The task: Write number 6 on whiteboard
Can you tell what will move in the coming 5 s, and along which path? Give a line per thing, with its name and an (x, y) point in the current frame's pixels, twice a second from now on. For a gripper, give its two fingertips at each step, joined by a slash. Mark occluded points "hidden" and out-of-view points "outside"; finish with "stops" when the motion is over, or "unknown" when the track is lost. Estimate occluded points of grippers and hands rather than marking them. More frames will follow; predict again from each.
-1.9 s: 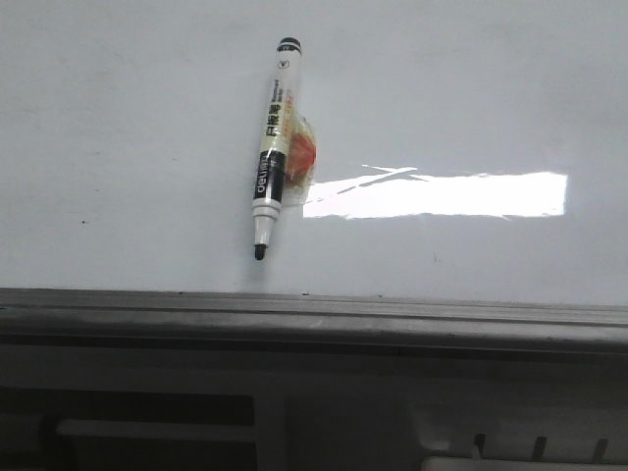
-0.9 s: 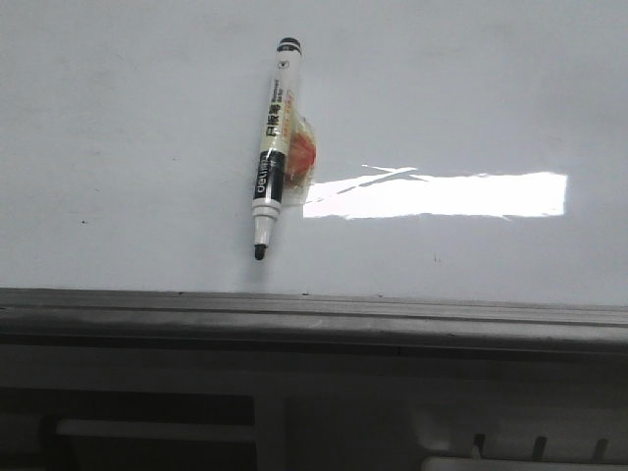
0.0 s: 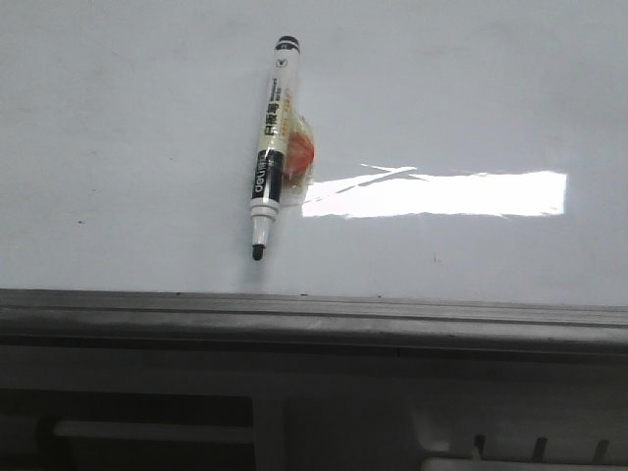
whiteboard marker with taped red magnet: (278, 147) (278, 147) (278, 147) (278, 147) (315, 145) (406, 157) (417, 164) (405, 168) (399, 165) (390, 183) (377, 222)
left gripper: outside outside (164, 179)/(102, 194) (289, 177)/(272, 98) (328, 206)/(334, 104) (313, 284)/(308, 196) (300, 298)/(294, 215) (289, 293)/(287, 212) (286, 283)/(286, 206) (277, 301)/(280, 223) (292, 312)/(297, 219)
right gripper: outside outside outside outside outside outside outside (447, 169)/(440, 83) (372, 181)/(373, 119) (324, 174)/(340, 169) (320, 187)/(343, 209)

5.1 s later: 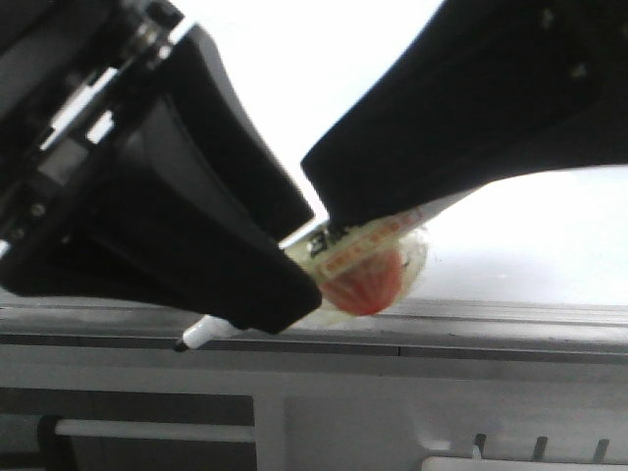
whiteboard marker with taped red magnet: (375, 231) (624, 197) (557, 7) (519, 26) (513, 26) (530, 70) (569, 132) (572, 74) (501, 103) (417, 184) (346, 221)
left gripper: (299, 311)/(304, 214) outside outside outside outside outside outside outside outside outside (133, 343)/(178, 213)
right gripper: (318, 194)/(341, 216) outside outside (523, 2)/(538, 8) outside (523, 37)/(545, 54) (556, 86)/(577, 101) (564, 29)/(585, 45) (475, 64)/(501, 79) (360, 156)/(393, 171) (261, 207)/(301, 218)

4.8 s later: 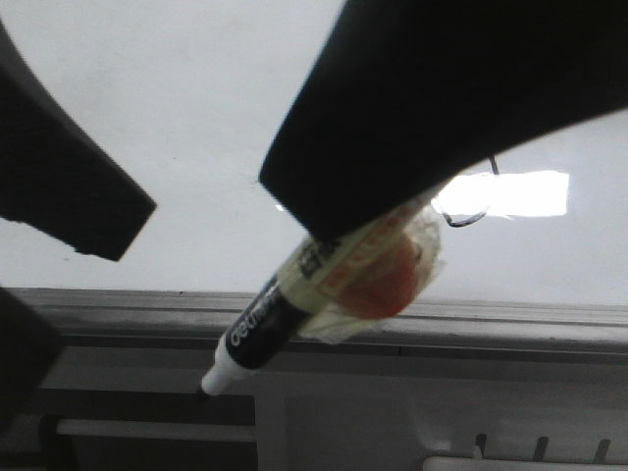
whiteboard marker with taped red magnet: (366, 234) (316, 203) (309, 202) (306, 181) (256, 117) (239, 114) (235, 108) (266, 128) (275, 133) (289, 216) (286, 215)
left gripper: (54, 353)/(139, 231) (251, 329)/(235, 186) (296, 334)/(253, 211) (318, 318)/(266, 215) (287, 197)/(246, 152) (278, 154)/(245, 142) (272, 146)/(242, 136) (304, 165)/(273, 156) (313, 171)/(281, 162) (323, 167)/(336, 47) outside
right gripper: (290, 211)/(329, 226) (216, 201)/(260, 206) (219, 194)/(264, 196) outside outside outside outside outside outside outside outside

